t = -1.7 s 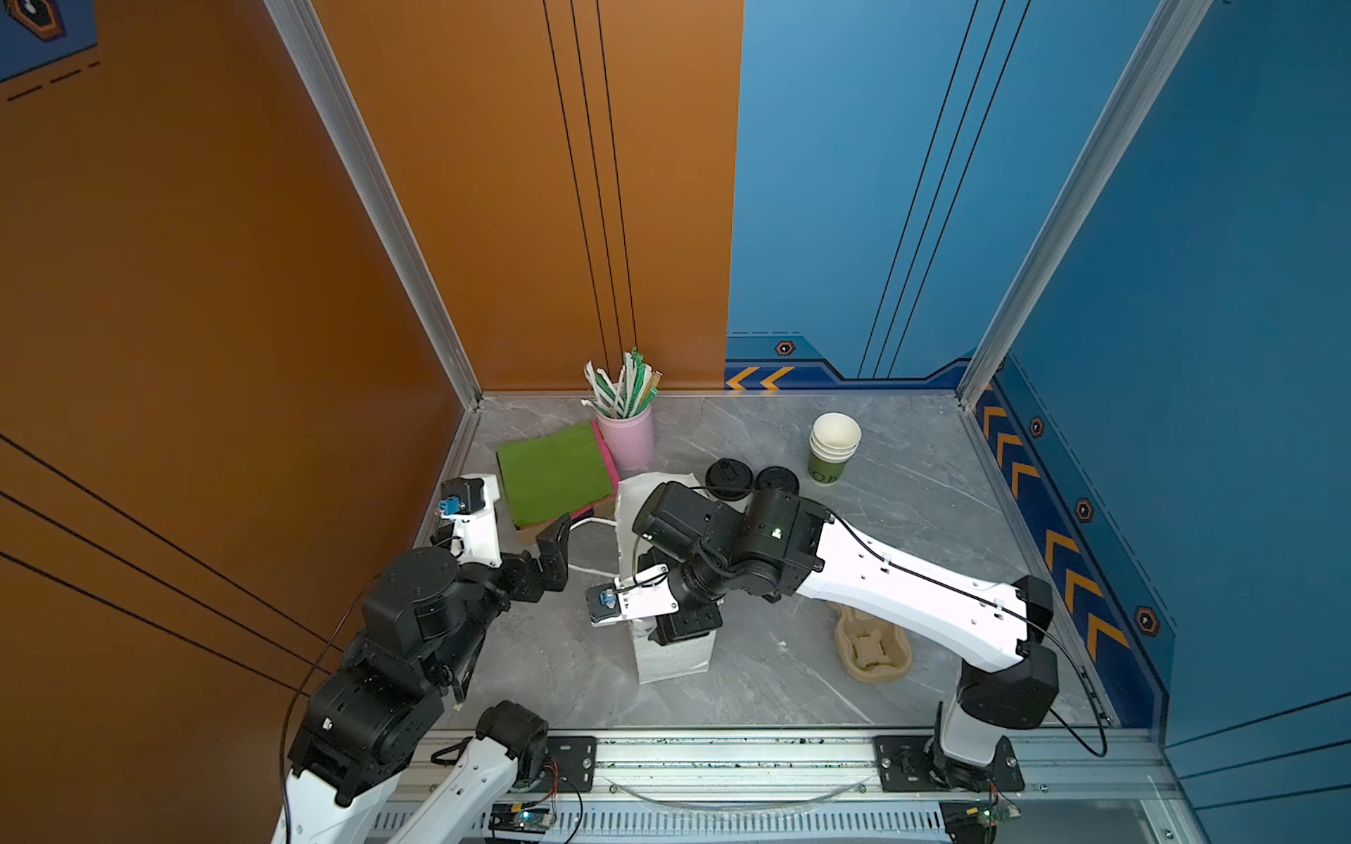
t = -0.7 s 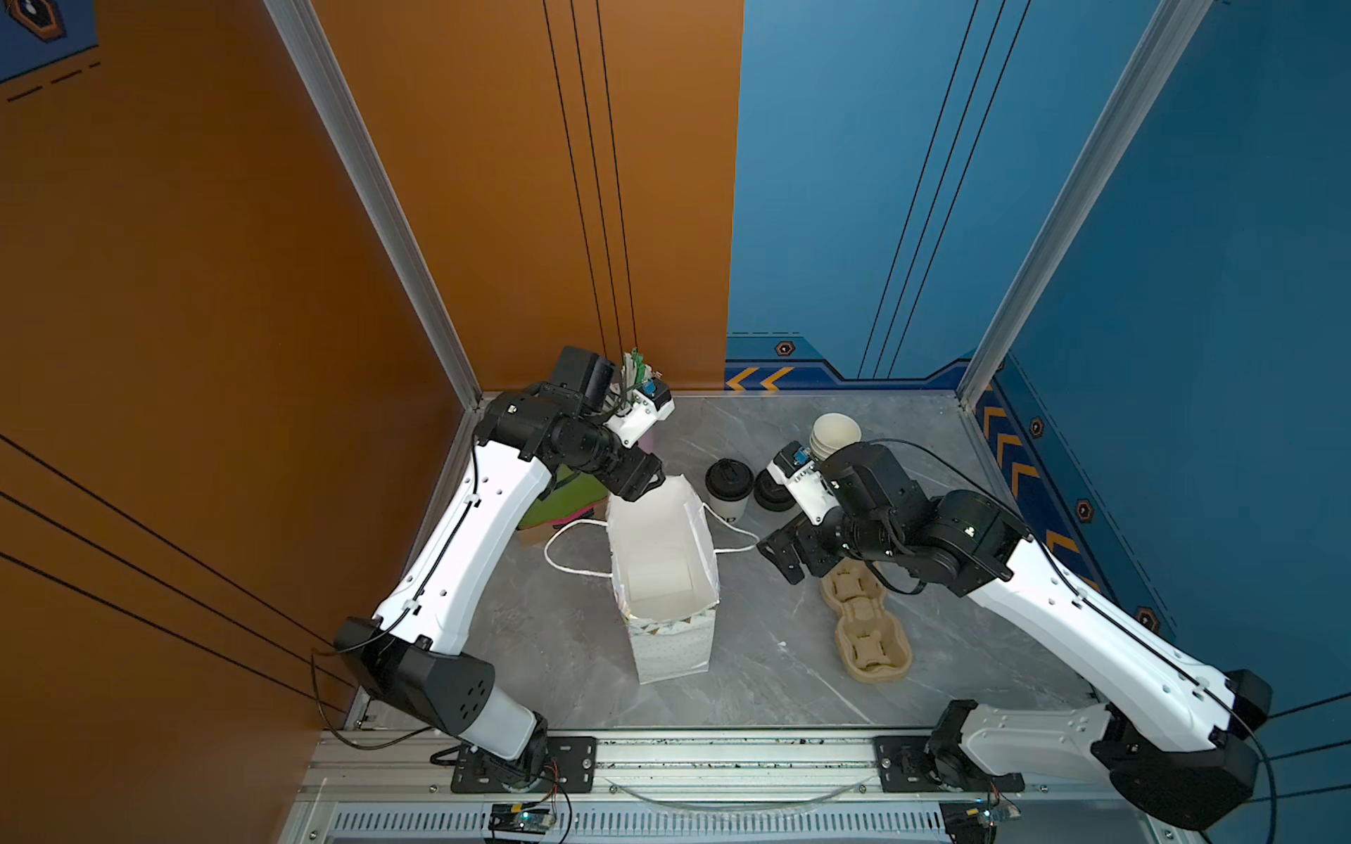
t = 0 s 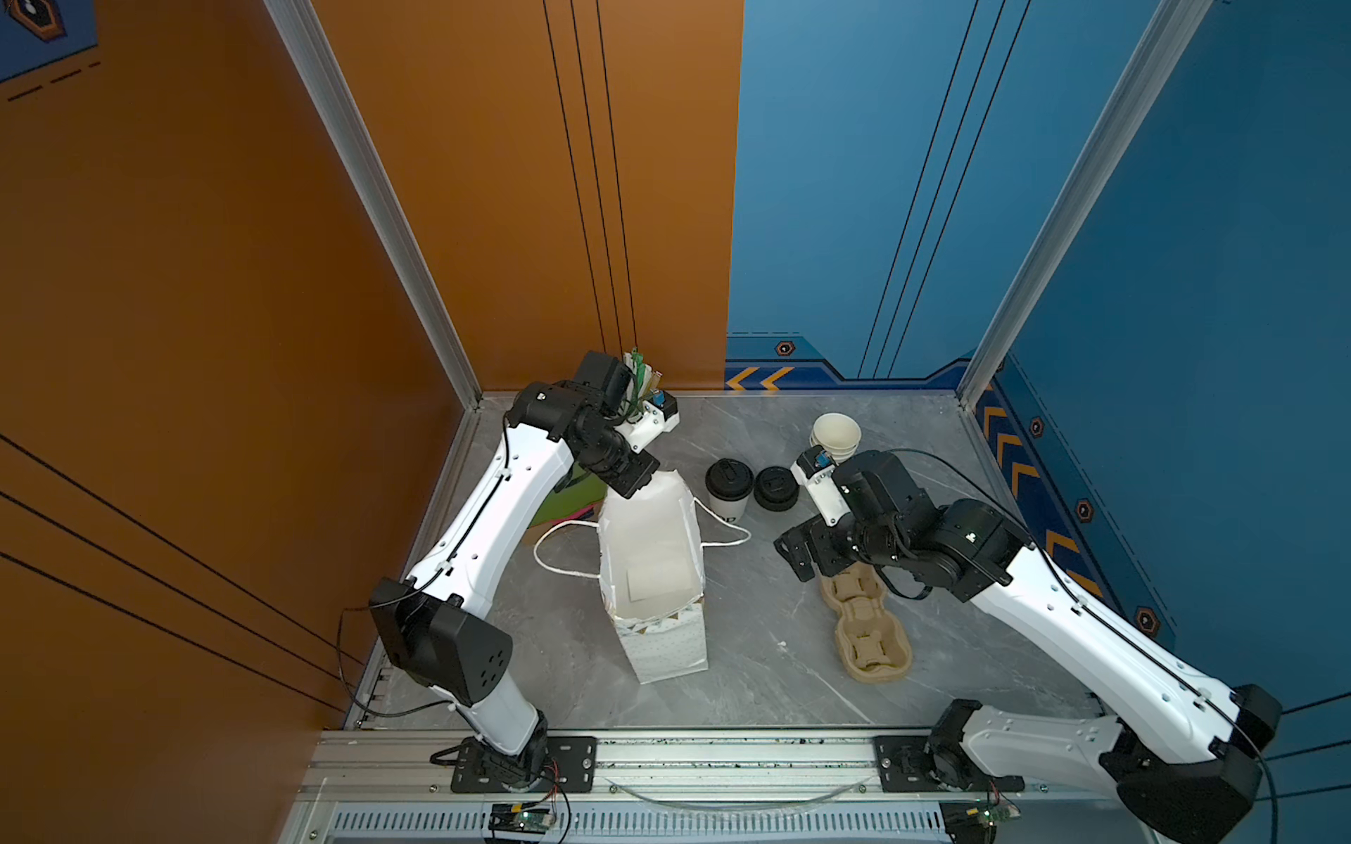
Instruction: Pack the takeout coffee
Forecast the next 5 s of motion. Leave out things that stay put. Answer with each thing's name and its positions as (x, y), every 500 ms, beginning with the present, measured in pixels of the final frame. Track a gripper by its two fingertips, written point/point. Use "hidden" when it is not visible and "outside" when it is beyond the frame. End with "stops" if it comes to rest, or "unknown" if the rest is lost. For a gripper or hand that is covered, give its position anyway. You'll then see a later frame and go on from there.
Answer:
brown pulp cup carrier: (863, 614) (863, 614) (863, 614) (863, 614) (863, 614) (861, 612) (863, 606) (866, 601) (868, 597) (849, 528) (699, 481)
left gripper: (652, 477)/(635, 490) (607, 503)/(598, 511) stops
right gripper: (804, 580)/(775, 542) (820, 577)/(803, 537) (837, 598)/(826, 562) (847, 612)/(838, 579) (851, 618)/(842, 587) (849, 616)/(844, 599) (853, 612)/(849, 599) (855, 608)/(851, 596) (857, 603)/(853, 593) (840, 534)/(836, 523) (695, 492)/(691, 483)

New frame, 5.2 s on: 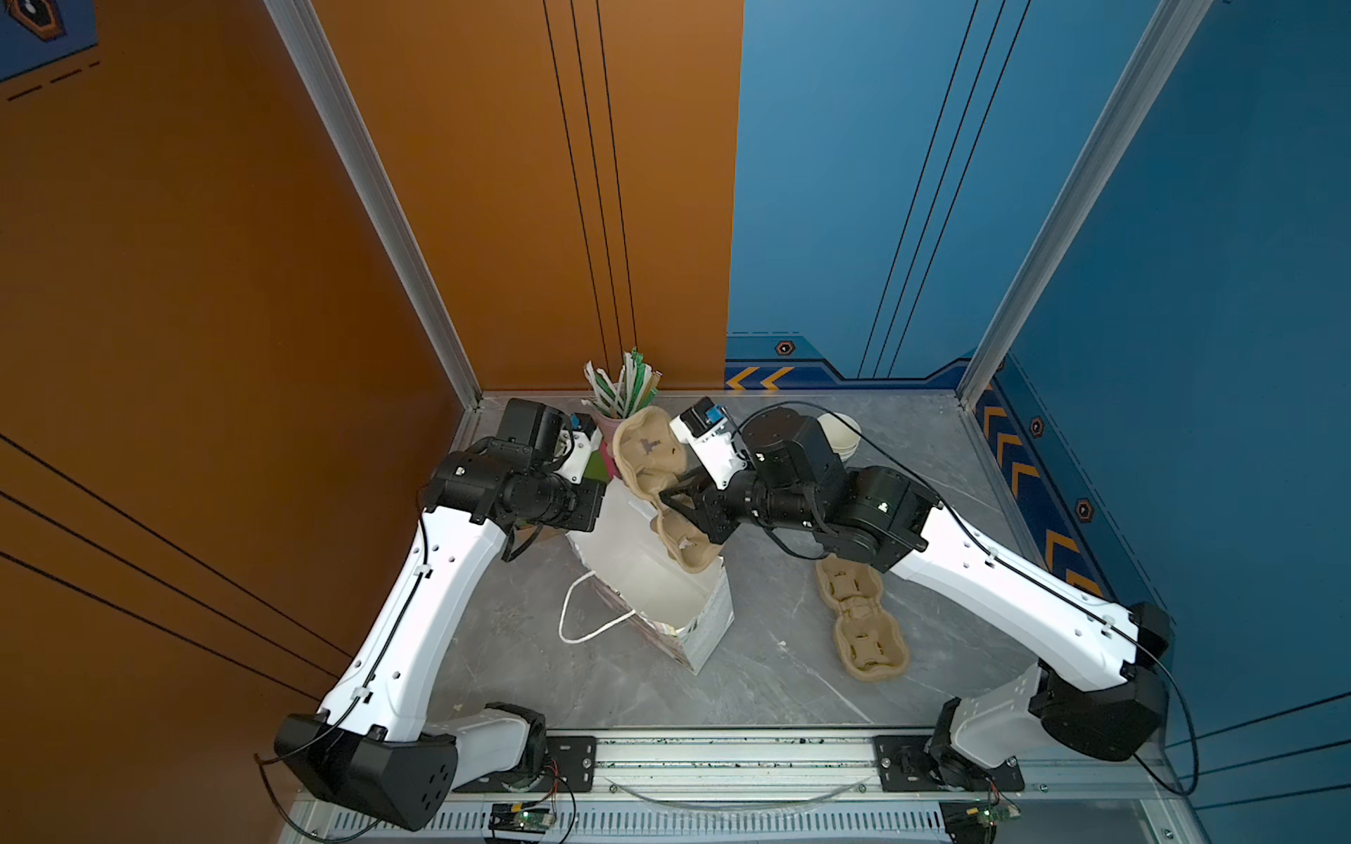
brown pulp cup carrier: (667, 487) (657, 486) (651, 485) (652, 495) (655, 513) (658, 531) (654, 544) (652, 557) (651, 570) hidden hidden
right gripper: (663, 500)/(659, 492) (654, 499)/(650, 490) (649, 498)/(645, 490) (650, 508)/(646, 499) (654, 527)/(650, 518) (658, 545)/(654, 537) (653, 558)/(649, 549) (651, 569)/(647, 561) (653, 580)/(649, 571) (656, 589)/(652, 580) (653, 592)/(658, 579)

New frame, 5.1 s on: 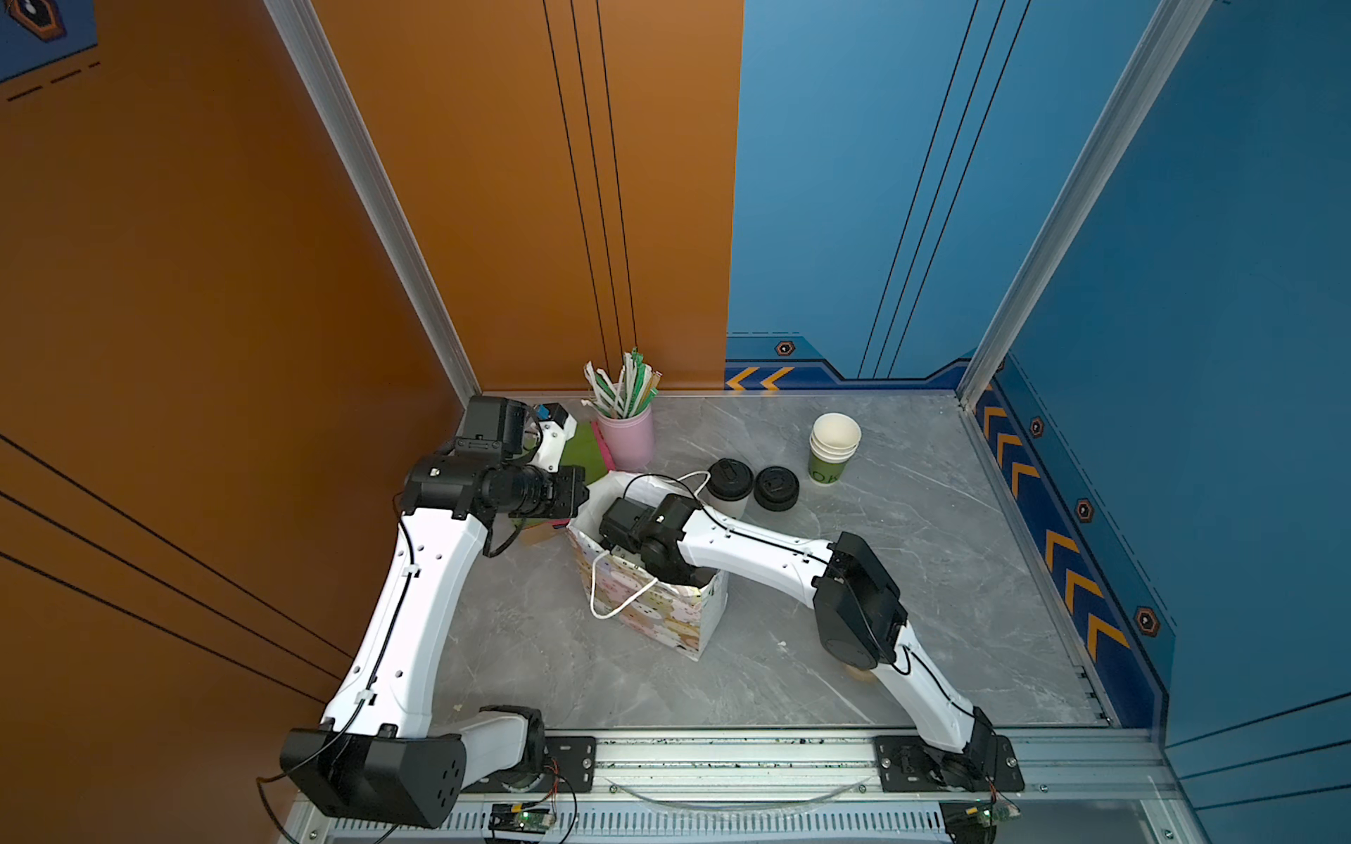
patterned paper bag: (648, 563) (646, 561) (648, 563) (643, 560) (623, 554) (607, 549) stops
brown pulp cup carrier: hidden hidden (648, 578) (643, 578) (625, 573) (609, 568) stops
left gripper: (587, 494)/(583, 500) (583, 498)/(578, 504) (581, 500)/(577, 506) (575, 503)/(571, 510) (559, 508)/(556, 514) stops
right gripper: (652, 593)/(661, 578) (642, 574)/(656, 559) (622, 563)/(646, 550) (632, 555)/(618, 528) (703, 526)/(676, 491) (740, 504)/(716, 471) (745, 497)/(717, 467) (740, 496)/(707, 468) stops

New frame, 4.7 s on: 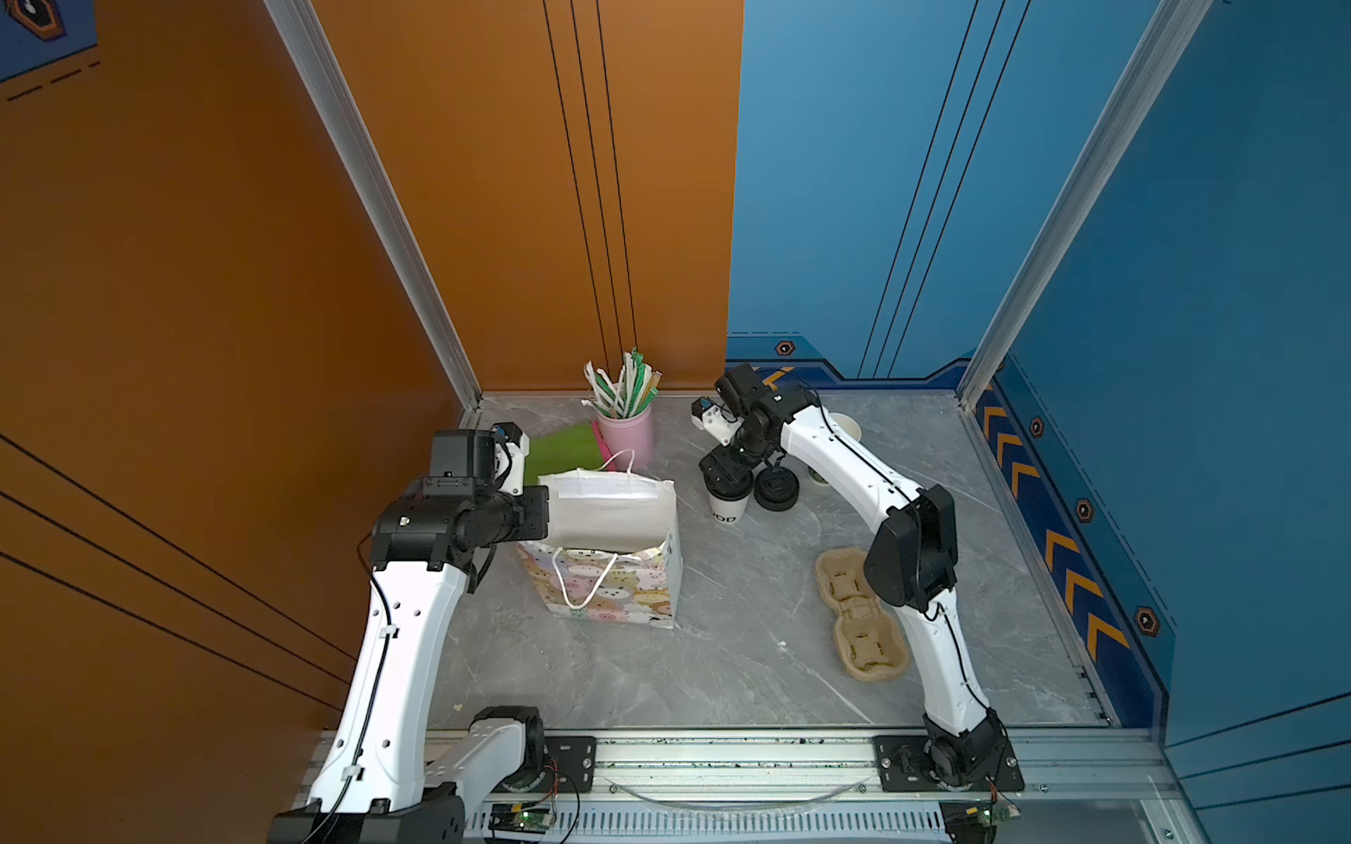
patterned paper bag: (604, 549) (604, 549) (604, 549) (604, 549) (604, 549) (604, 549) (604, 549) (604, 549) (608, 548) (619, 546) (632, 546)
white coffee cup with black lid: (728, 490) (728, 490) (728, 490) (728, 490) (728, 485) (727, 481) (726, 477) (726, 458) (719, 447) (700, 447) (675, 463)
right gripper: (739, 494)/(703, 466) (739, 495)/(703, 468) (739, 496)/(706, 468) (739, 496)/(707, 468) (739, 492)/(706, 464) (739, 487)/(706, 460) (739, 483)/(705, 456) (739, 468)/(709, 435) (733, 461)/(707, 424) (715, 468)/(694, 426) (690, 487)/(668, 442)

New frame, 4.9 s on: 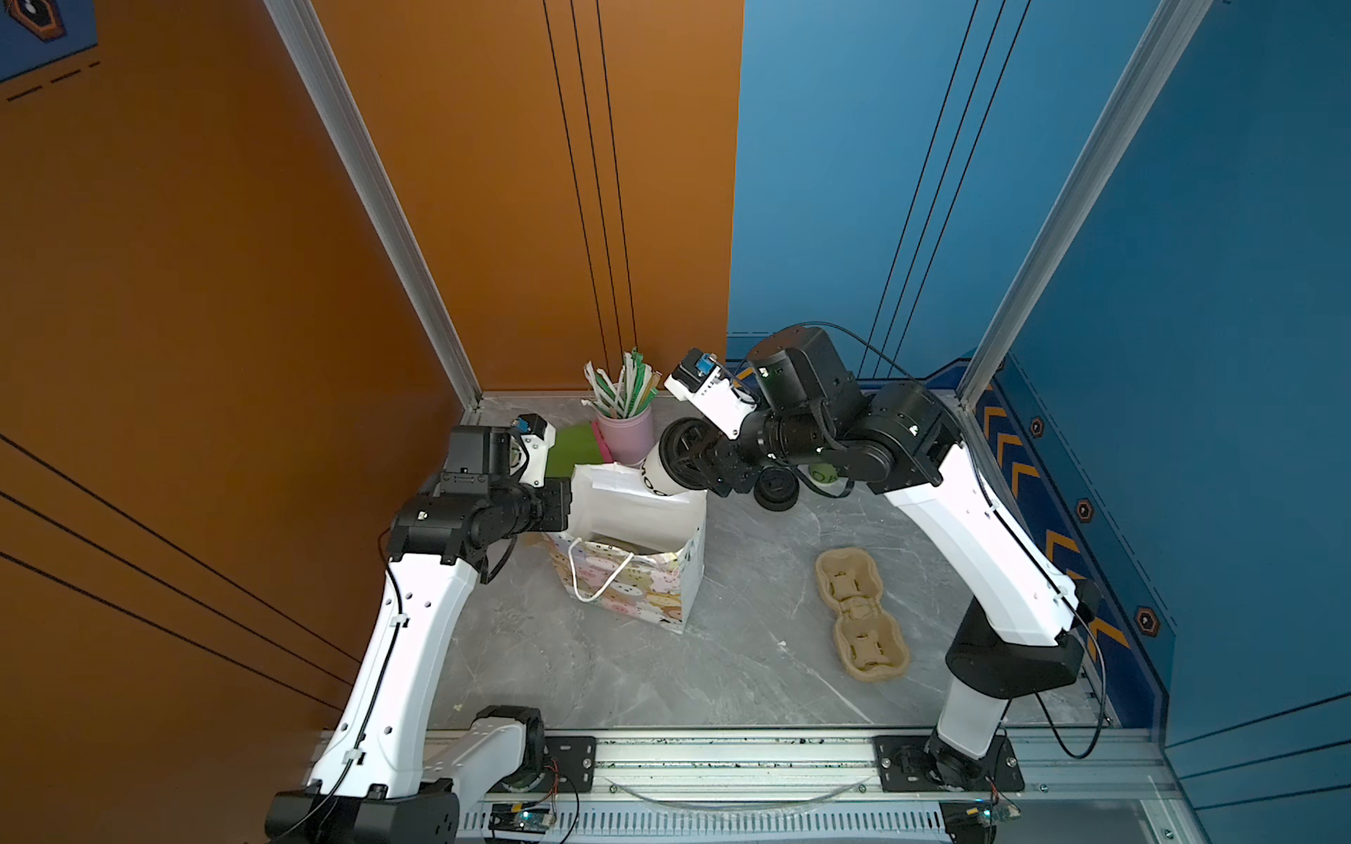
white coffee cup with black lid: (680, 456) (659, 490) (643, 520) (654, 533) (660, 542) (661, 546) hidden hidden hidden hidden hidden
right gripper: (695, 481)/(673, 435) (672, 513)/(649, 470) (656, 541)/(631, 501) (664, 550)/(639, 514) (671, 557)/(645, 523) (671, 562)/(646, 528) stops

